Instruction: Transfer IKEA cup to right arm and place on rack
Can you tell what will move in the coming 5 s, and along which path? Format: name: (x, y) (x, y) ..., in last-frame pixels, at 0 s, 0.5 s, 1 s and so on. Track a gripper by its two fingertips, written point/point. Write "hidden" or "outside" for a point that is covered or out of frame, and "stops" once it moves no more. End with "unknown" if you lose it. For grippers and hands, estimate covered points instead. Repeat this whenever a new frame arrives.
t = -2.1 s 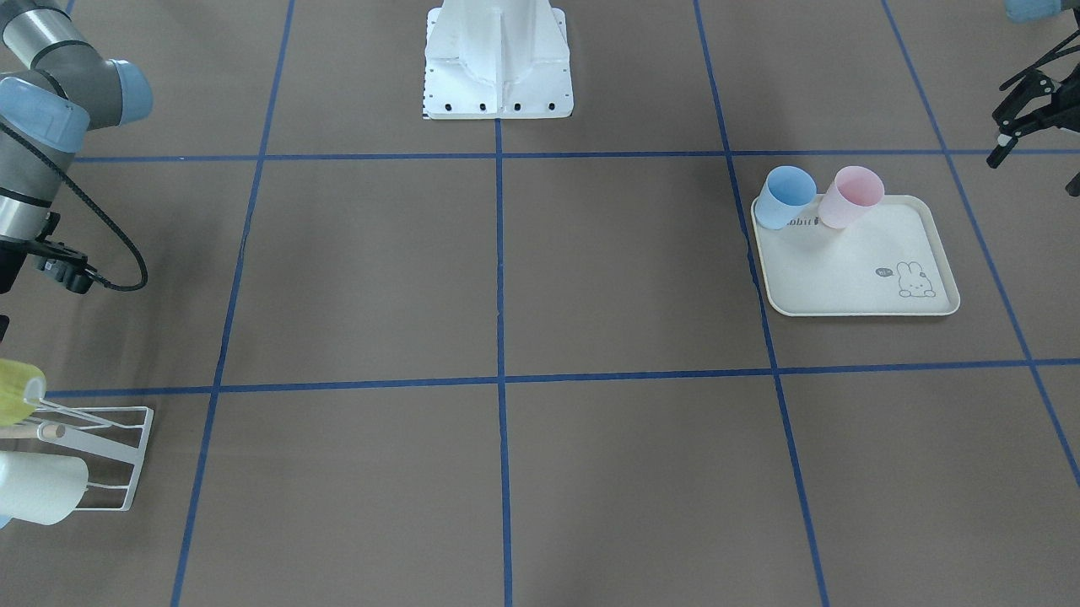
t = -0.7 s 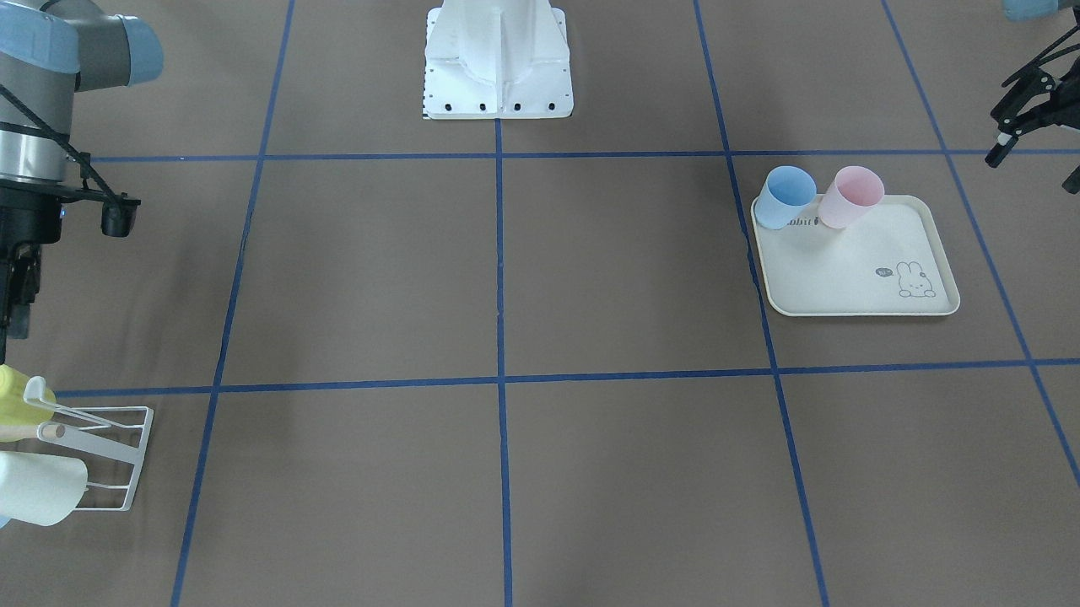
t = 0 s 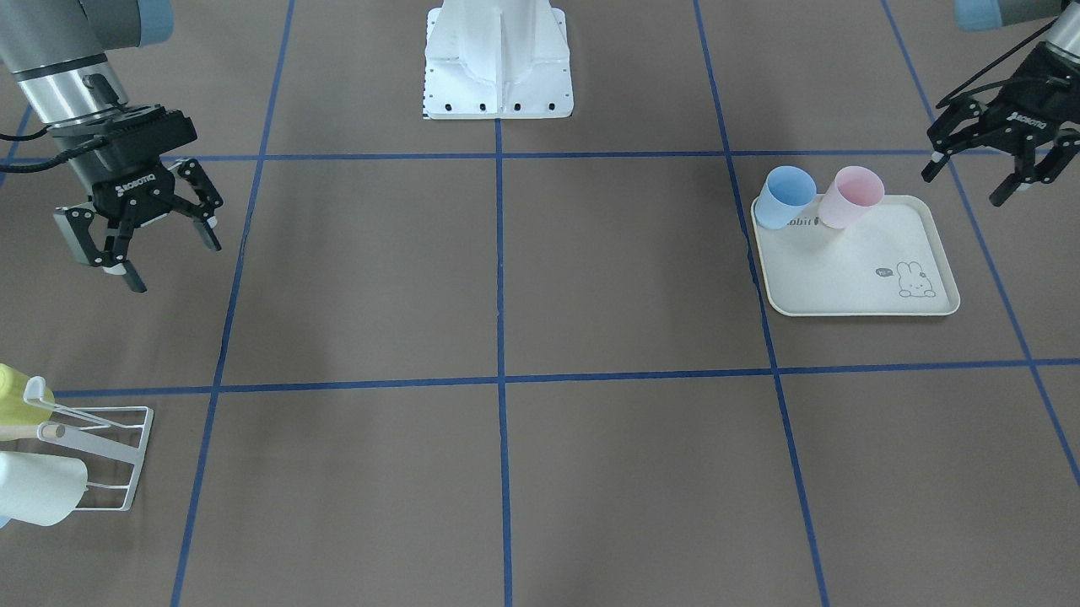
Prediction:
pink cup: (849, 197) (849, 197) (849, 197) (849, 197) (849, 197) (849, 197) (849, 196) (823, 184) (794, 170) (740, 154) (644, 132)
robot's left gripper: (992, 202)/(928, 180) (922, 206)/(864, 190) (935, 205)/(879, 194) (922, 203)/(875, 193) (900, 204)/(870, 196) (887, 202)/(872, 198) (881, 198)/(880, 197) (911, 192)/(910, 192) (894, 179)/(893, 179) (765, 158)/(764, 157) (629, 129)/(628, 128)
robot's right gripper: (213, 253)/(145, 290) (273, 215)/(215, 259) (285, 212)/(230, 256) (287, 212)/(232, 256) (287, 214)/(232, 258) (287, 214)/(232, 258) (290, 214)/(237, 258) (350, 212)/(304, 260) (425, 177)/(392, 228) (499, 146)/(473, 197) (524, 118)/(503, 170)

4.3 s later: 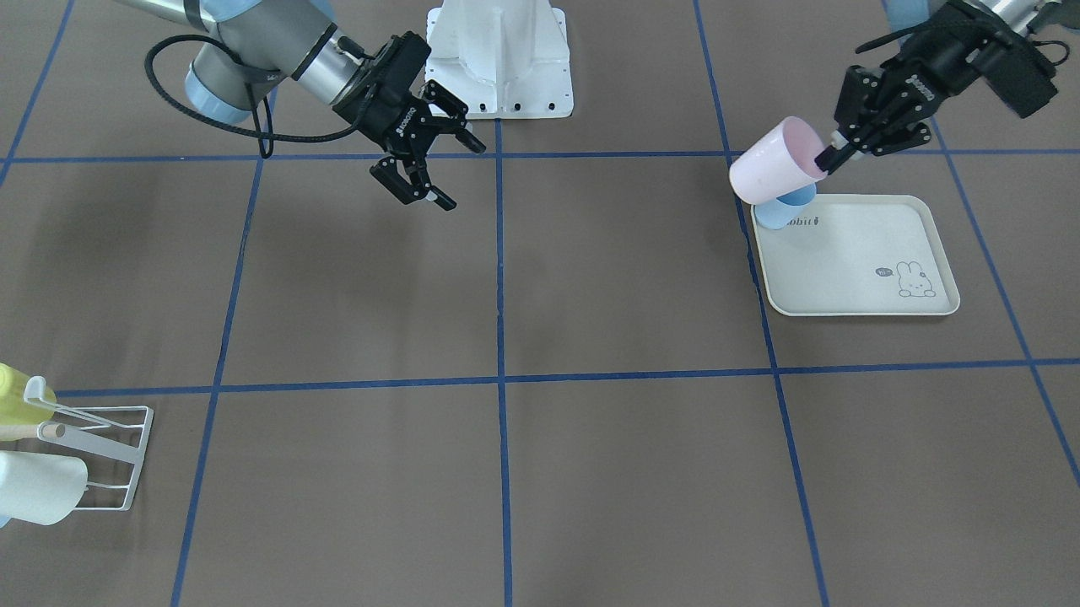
pink cup: (776, 162) (681, 140) (586, 119) (536, 109) (531, 110) (527, 113) (526, 116) (508, 148) (439, 228) (302, 269) (165, 311)
robot's left gripper: (827, 170)/(826, 169) (676, 136)/(675, 135) (589, 127)/(588, 127) (573, 123)/(572, 122) (565, 127)/(564, 126) (566, 129)/(566, 128) (575, 135)/(552, 112) (632, 168)/(584, 131) (803, 200)/(745, 170) (990, 195)/(917, 169) (1036, 183)/(963, 155)
robot's right gripper: (478, 156)/(450, 207) (519, 127)/(495, 179) (526, 111)/(507, 164) (529, 105)/(511, 159) (530, 102)/(512, 156) (532, 106)/(517, 151) (532, 113)/(518, 152) (518, 144)/(501, 182) (449, 226)/(424, 260) (283, 283)/(247, 311) (122, 317)/(82, 342)

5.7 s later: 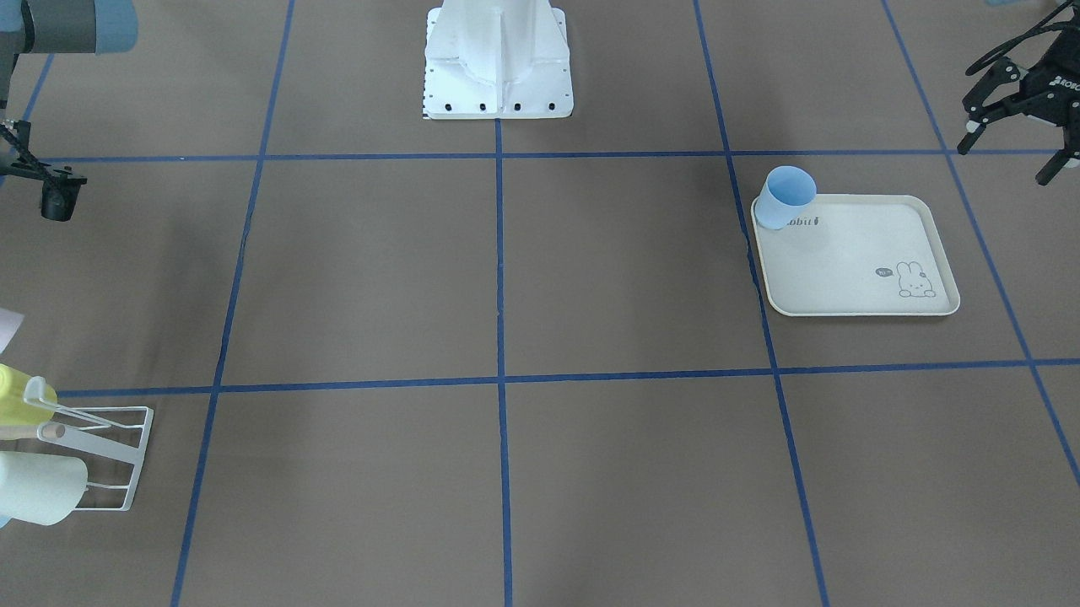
pink cup: (0, 327) (4, 338) (8, 349) (15, 359) (22, 368) (27, 372) (35, 375) (44, 378) (55, 386) (64, 393) (64, 392)
robot's left gripper: (1036, 181)/(963, 153) (1036, 181)/(963, 153) (1036, 180)/(963, 152) (1036, 181)/(963, 153) (1036, 182)/(963, 154) (1036, 182)/(963, 154) (1035, 182)/(962, 154) (1035, 182)/(962, 155) (1035, 183)/(963, 156) (1034, 185)/(963, 160) (1015, 204)/(951, 181)
robot's right gripper: outside outside outside outside outside outside outside outside/(12, 384) outside/(22, 383) (31, 336)/(48, 368) (112, 310)/(84, 335)

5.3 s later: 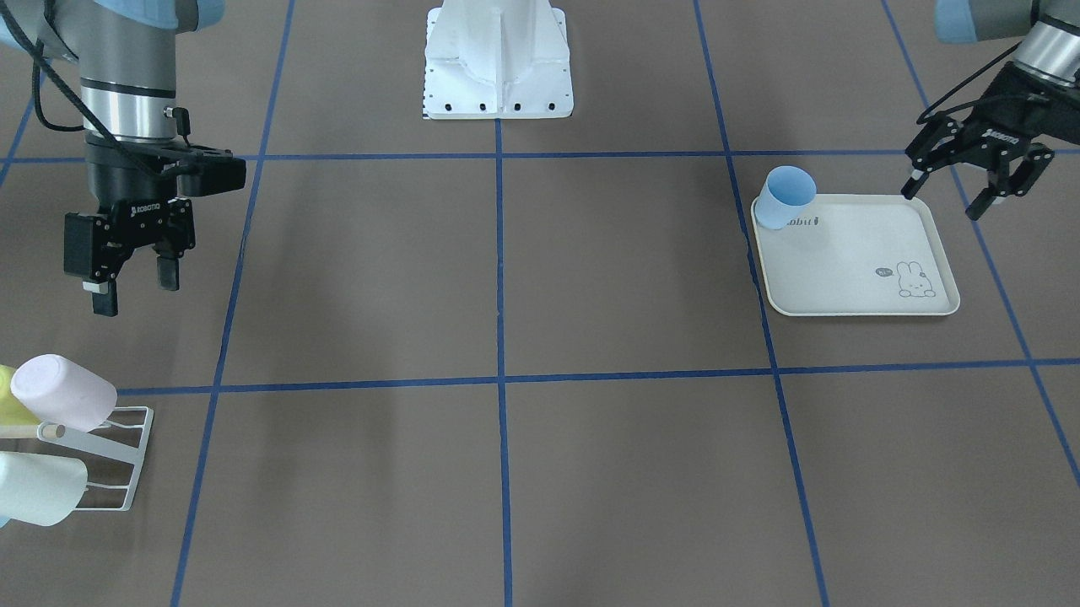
blue cup: (785, 197) (785, 197) (784, 198) (783, 199) (785, 192) (787, 182) (728, 160) (646, 134) (569, 121) (525, 124) (520, 136)
robot's left gripper: (970, 216)/(909, 197) (871, 218)/(818, 204) (840, 210)/(789, 198) (828, 208)/(795, 201) (814, 198)/(813, 198) (826, 188)/(825, 188) (759, 174)/(758, 174) (645, 139)/(644, 138) (580, 135)/(579, 134) (555, 140)/(554, 139) (553, 153)/(552, 152)
robot's right gripper: (166, 292)/(109, 315) (261, 259)/(188, 284) (279, 252)/(207, 278) (283, 251)/(211, 277) (288, 251)/(217, 277) (328, 243)/(263, 272) (411, 240)/(361, 277) (458, 211)/(418, 254) (505, 170)/(470, 218) (511, 164)/(476, 212) (514, 157)/(481, 204)

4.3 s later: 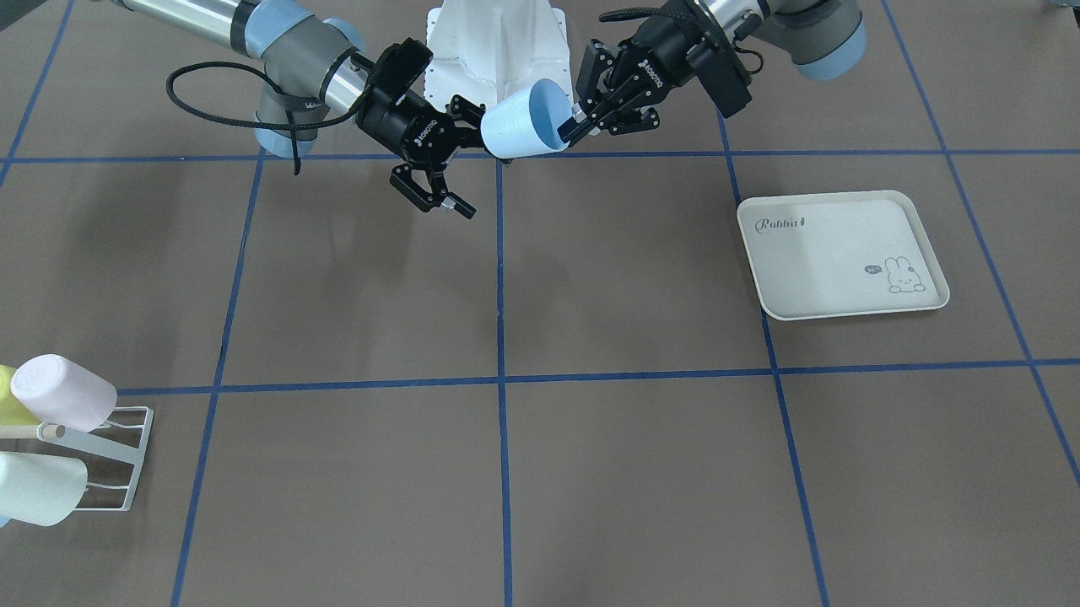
blue cup: (526, 120) (522, 131) (517, 143) (515, 149) (515, 150) (514, 152) (513, 153) (508, 165) (486, 194) (435, 210) hidden
robot's left gripper: (561, 140)/(561, 139) (553, 147)/(552, 146) (551, 162)/(550, 161) (550, 166)/(548, 165) (549, 169)/(548, 168) (548, 170)/(547, 169) (548, 172)/(546, 170) (588, 192)/(545, 160) (686, 204)/(629, 177) (870, 208)/(798, 187) (1021, 208)/(937, 187)
robot's right gripper: (510, 165)/(475, 213) (513, 161)/(479, 208) (515, 151)/(483, 197) (517, 147)/(486, 193) (517, 148)/(487, 192) (517, 150)/(490, 192) (518, 155)/(495, 189) (517, 157)/(495, 190) (495, 196)/(470, 226) (430, 207)/(403, 230) (244, 218)/(216, 239)

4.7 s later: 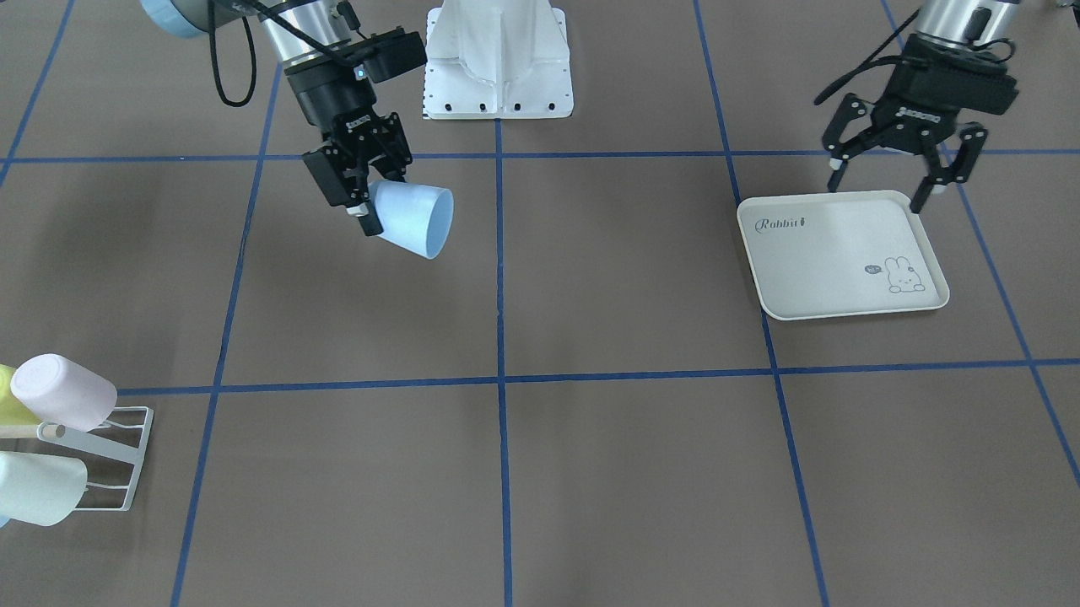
robot's left gripper: (957, 210)/(878, 191) (1033, 207)/(948, 186) stops
robot's right gripper: (362, 219)/(333, 240) (126, 204)/(102, 228) outside outside outside outside outside outside outside outside outside

